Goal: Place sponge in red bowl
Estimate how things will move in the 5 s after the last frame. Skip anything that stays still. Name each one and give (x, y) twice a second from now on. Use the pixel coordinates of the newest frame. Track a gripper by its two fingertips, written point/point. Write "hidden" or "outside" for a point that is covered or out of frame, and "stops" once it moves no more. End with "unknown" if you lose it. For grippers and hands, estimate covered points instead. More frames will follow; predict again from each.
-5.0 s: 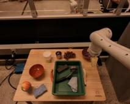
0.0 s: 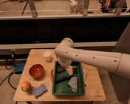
robot's right gripper: (69, 75)/(59, 64) (67, 76)/(56, 66) (65, 79)/(53, 69) (61, 82)/(50, 73) (57, 83)/(49, 76) (53, 84)/(47, 79) (54, 87)/(42, 79) (52, 90)/(40, 82) (53, 89)/(41, 80) (54, 89)/(43, 79) (51, 93)/(41, 81)

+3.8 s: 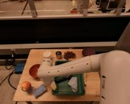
robot's right gripper: (53, 90)/(41, 82) (54, 89)/(42, 79) (53, 91)/(43, 79) (48, 95)/(39, 82) (45, 96)/(38, 82) (44, 95)/(39, 82) (45, 94)/(38, 82) (45, 94)/(38, 81) (46, 95)/(38, 83) (46, 95)/(39, 83) (46, 94)/(40, 85)

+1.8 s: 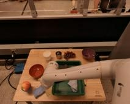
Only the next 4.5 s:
robot's right gripper: (46, 96)/(38, 82) (45, 96)/(39, 82) (45, 94)/(38, 82) (45, 94)/(37, 82) (45, 94)/(38, 82) (46, 95)/(38, 83) (47, 95)/(39, 84) (45, 92)/(41, 87) (44, 90)/(43, 89) (44, 90)/(43, 89)

